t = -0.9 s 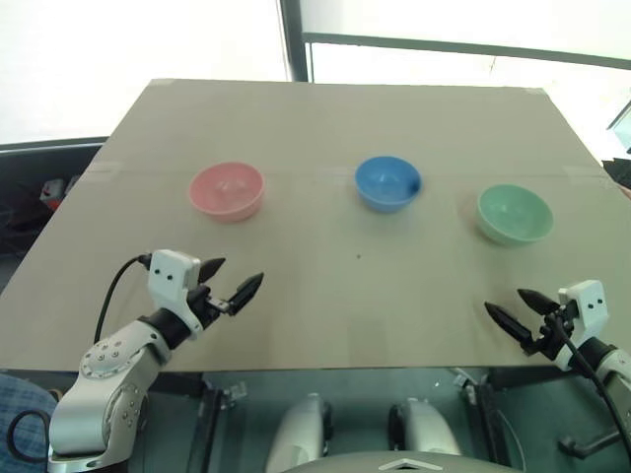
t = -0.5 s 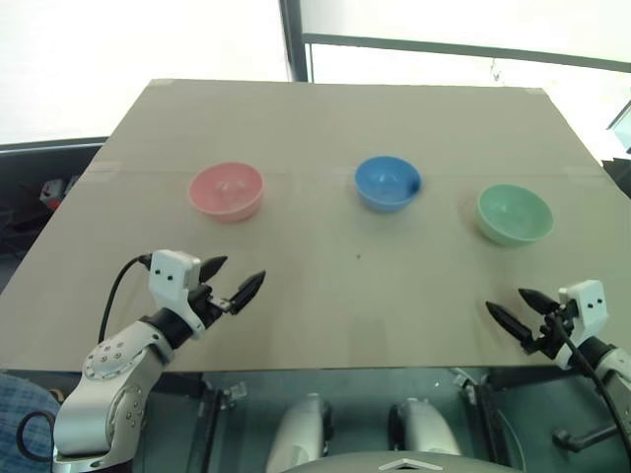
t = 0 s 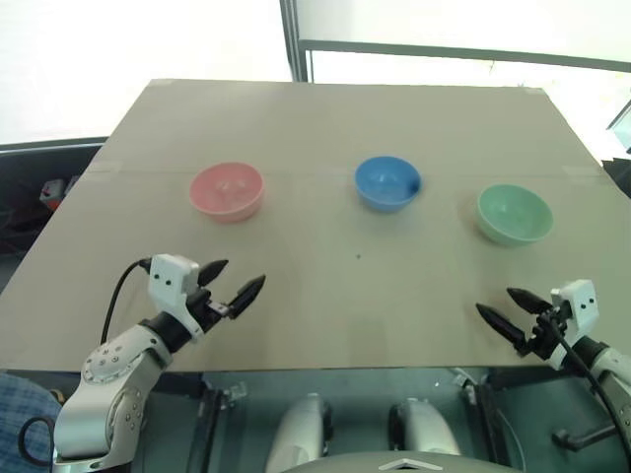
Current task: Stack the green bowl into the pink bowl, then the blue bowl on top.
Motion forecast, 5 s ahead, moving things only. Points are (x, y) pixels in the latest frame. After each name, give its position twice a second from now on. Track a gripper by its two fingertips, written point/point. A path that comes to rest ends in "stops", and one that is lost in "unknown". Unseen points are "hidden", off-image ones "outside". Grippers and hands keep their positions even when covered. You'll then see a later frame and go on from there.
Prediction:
pink bowl: (227, 191) (227, 191) (227, 191) (221, 190) (266, 201) (337, 236) stops
green bowl: (515, 214) (515, 214) (515, 214) (515, 214) (515, 214) (515, 214) (515, 214) (514, 213) (513, 210) (512, 208) (379, 176)
left gripper: (229, 260)/(266, 275) (218, 233)/(255, 248) (217, 207)/(252, 223) (233, 210)/(259, 227) (276, 222)/(292, 235) (344, 259)/(347, 277) (339, 217)/(346, 262) (271, 182)/(298, 212) (281, 201)/(304, 236) (290, 220)/(309, 260) (239, 228)/(259, 266)
right gripper: (506, 288)/(475, 303) (472, 262)/(444, 284) (443, 240)/(418, 269) (440, 233)/(412, 264) (443, 228)/(413, 259) (447, 225)/(415, 255) (457, 223)/(423, 249) (495, 215)/(459, 233) (493, 218)/(466, 233) (492, 221)/(473, 232) (379, 207)/(355, 223)

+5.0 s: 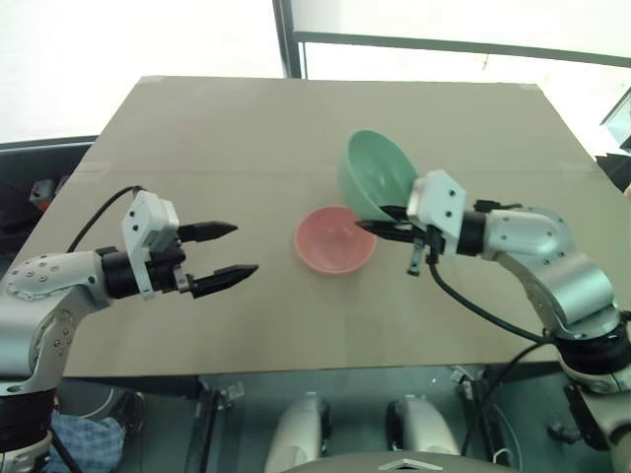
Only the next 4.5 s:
pink bowl: (335, 240) (330, 241) (330, 241) (327, 242) (323, 243) stops
green bowl: (379, 176) (331, 215) (330, 236) (327, 237) (323, 237) stops
blue bowl: hidden (380, 181) (380, 181) (375, 181) (370, 181) (368, 181) (370, 180) (375, 175) (318, 165) (318, 235)
left gripper: (239, 228)/(259, 266) (214, 245)/(235, 283) (217, 236)/(238, 274) (218, 222)/(243, 258) (219, 208)/(247, 242) (223, 202)/(253, 235) (226, 205)/(255, 238) (226, 206)/(255, 239) (241, 211)/(264, 248) (249, 213)/(268, 253)
right gripper: (379, 207)/(355, 223) (318, 237)/(313, 255) (331, 174)/(324, 213) (340, 172)/(329, 201) (348, 169)/(333, 189) (353, 166)/(331, 181) (364, 188)/(348, 205) (362, 192)/(349, 206) (314, 196)/(306, 211) (302, 230)/(305, 263)

